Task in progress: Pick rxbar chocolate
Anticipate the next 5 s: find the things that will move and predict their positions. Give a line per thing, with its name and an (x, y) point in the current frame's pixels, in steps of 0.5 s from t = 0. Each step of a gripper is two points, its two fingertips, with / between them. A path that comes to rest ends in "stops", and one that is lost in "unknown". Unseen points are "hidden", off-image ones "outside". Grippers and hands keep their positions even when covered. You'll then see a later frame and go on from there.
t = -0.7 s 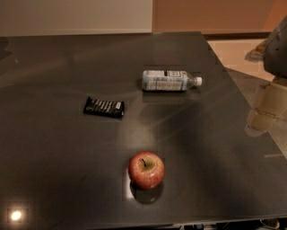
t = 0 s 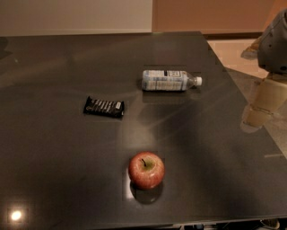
robot gripper: (248, 129)/(244, 56) (221, 116)/(220, 51) (194, 102)/(196, 46) (170, 103)/(174, 50) (147, 104)/(152, 53) (128, 107)/(133, 59) (118, 113)/(123, 67) (108, 119)/(112, 75) (104, 122)/(109, 83) (105, 121)/(108, 88) (107, 116)/(109, 92)

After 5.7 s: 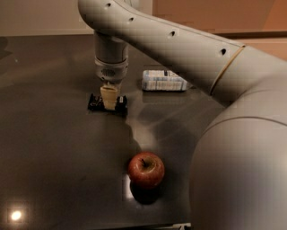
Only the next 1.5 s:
black chocolate RXBAR: (108, 103) (110, 96) (112, 89) (111, 73)
robot gripper: (110, 109)/(111, 97) (113, 102)/(114, 92) (116, 95)/(117, 85) (116, 81)/(117, 72)

